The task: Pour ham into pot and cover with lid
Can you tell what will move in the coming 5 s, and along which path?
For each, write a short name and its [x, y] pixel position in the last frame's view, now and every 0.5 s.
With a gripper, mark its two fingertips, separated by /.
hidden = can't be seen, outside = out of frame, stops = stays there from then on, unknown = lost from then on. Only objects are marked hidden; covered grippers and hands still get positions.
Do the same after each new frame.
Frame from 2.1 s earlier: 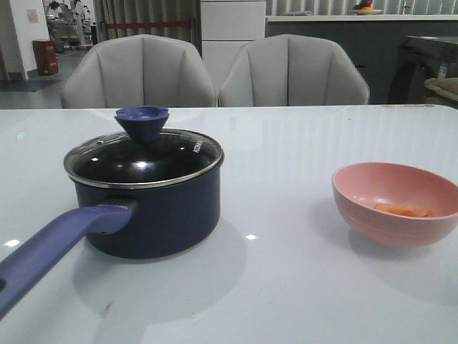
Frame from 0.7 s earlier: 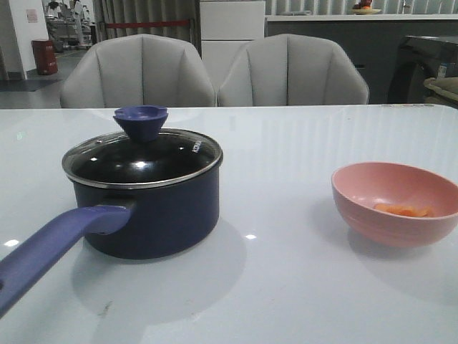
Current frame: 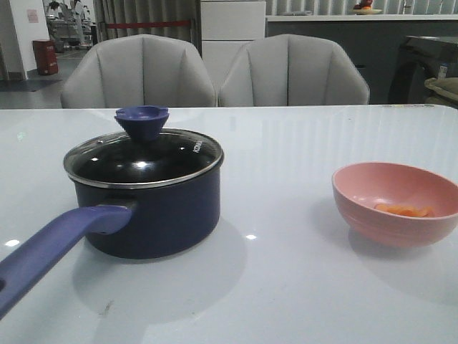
glass lid with blue knob: [144, 152] [144, 152] [144, 152] [144, 152] [144, 152] [144, 152] [144, 152] [144, 152] [142, 151] [134, 147] [120, 145]
left gripper: outside outside outside outside [57, 64]/[121, 59] [94, 103]/[164, 98] [108, 133]/[179, 126] [114, 138]/[179, 131] [114, 136]/[177, 129] [108, 131]/[170, 128] [95, 129]/[157, 127]

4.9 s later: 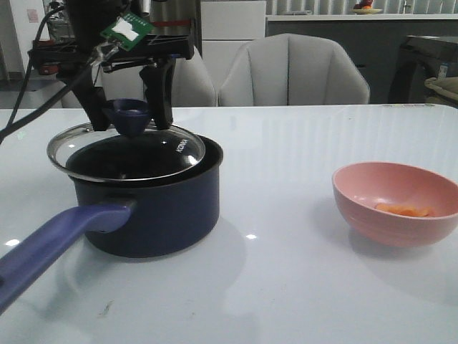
glass lid with blue knob: [127, 145] [99, 143] [60, 129] [29, 152] [12, 190] [16, 212] [12, 211] stops
left gripper: [102, 129]/[164, 128] [74, 128]/[136, 125] [32, 110]/[95, 107] outside outside outside outside outside outside outside outside

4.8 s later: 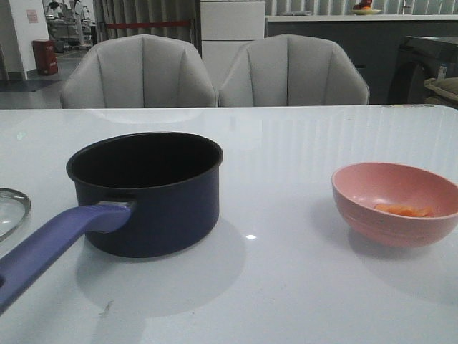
pink bowl: [397, 204] [397, 204] [397, 204] [397, 204] [397, 204] [397, 204] [394, 198] [359, 126] [238, 51] [148, 33] [130, 28]
orange ham slices: [404, 214] [404, 214] [404, 214] [404, 214] [404, 214] [404, 214] [400, 207] [359, 139] [244, 76] [163, 66] [145, 63]
right gripper: outside outside outside outside [442, 172]/[457, 176] [437, 197]/[457, 201] [430, 202]/[451, 209] [392, 127]/[411, 135] [262, 37]/[280, 43] [163, 16]/[180, 19] [140, 30]/[155, 33]

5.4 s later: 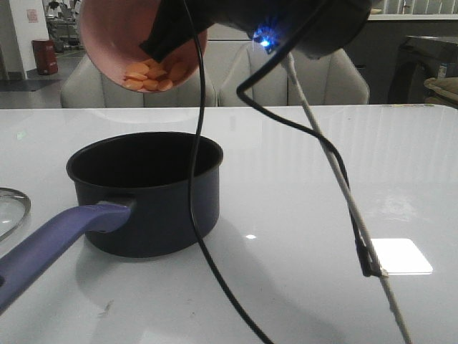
pink bowl: [142, 34] [129, 59] [130, 60] [149, 38] [170, 18] [263, 93] [372, 135] [373, 168] [354, 199] stops
orange ham slices: [155, 75] [139, 115] hidden hidden hidden hidden hidden hidden hidden hidden hidden
right gripper: [148, 54]/[162, 56] [136, 97]/[152, 96] [148, 91]/[164, 91] [180, 52]/[197, 55] [213, 15]/[231, 22] [297, 90]/[316, 99] [405, 138]/[423, 147] [411, 150]/[439, 154] [399, 150]/[436, 149] [438, 59]/[457, 63] outside

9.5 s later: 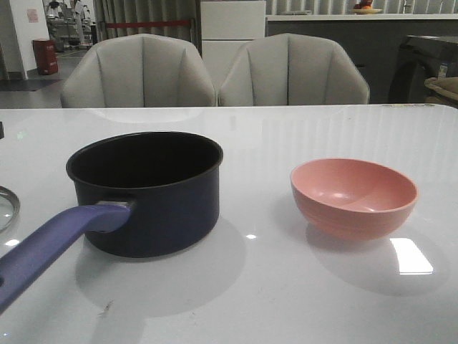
glass lid with blue knob: [6, 208] [6, 206] [5, 204] [9, 145] [37, 73] [122, 87] [138, 123] [135, 139] [136, 145] stops
left gripper: outside outside outside outside [20, 58]/[53, 53] [93, 70]/[147, 67] [111, 107]/[165, 107] [109, 120]/[165, 119] [109, 121]/[168, 120] outside outside

